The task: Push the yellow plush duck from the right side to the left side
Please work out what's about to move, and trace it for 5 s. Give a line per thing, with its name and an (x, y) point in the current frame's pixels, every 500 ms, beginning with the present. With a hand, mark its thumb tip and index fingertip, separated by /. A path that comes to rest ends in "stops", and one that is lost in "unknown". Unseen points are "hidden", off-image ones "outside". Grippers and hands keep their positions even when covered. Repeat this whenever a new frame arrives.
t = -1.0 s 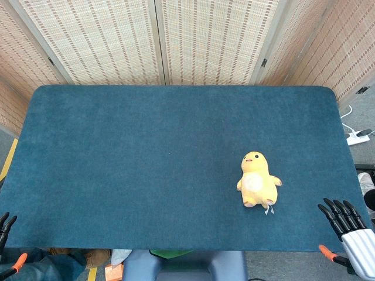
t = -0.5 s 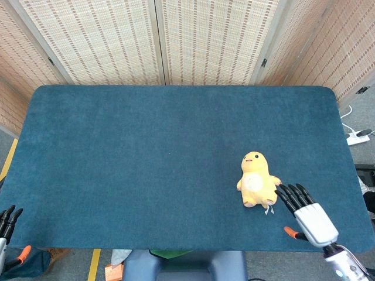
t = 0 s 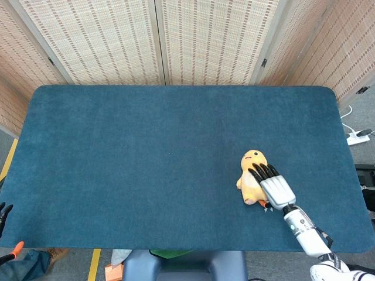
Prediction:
yellow plush duck: (257, 178) (220, 176) (181, 187) (166, 193) (168, 193) (168, 193) (168, 193) (146, 187) (74, 188) (71, 202) (74, 204)
left robot hand: (23, 242)/(12, 205) (22, 239)/(11, 203) (19, 239)/(7, 203) (32, 238)/(21, 201) (83, 232)/(82, 195) (155, 231)/(169, 197) (172, 219)/(189, 188) (151, 210)/(159, 188) (84, 210)/(88, 187) (83, 219)/(84, 193) (71, 226)/(65, 191)
right robot hand: (260, 201)/(248, 169) (226, 196)/(213, 172) (188, 206)/(171, 180) (189, 213)/(173, 182) (253, 222)/(245, 185) (311, 235)/(311, 194) (323, 233)/(323, 190) (318, 237)/(314, 195) (298, 240)/(291, 199) (289, 244)/(280, 204) (292, 243)/(285, 204)

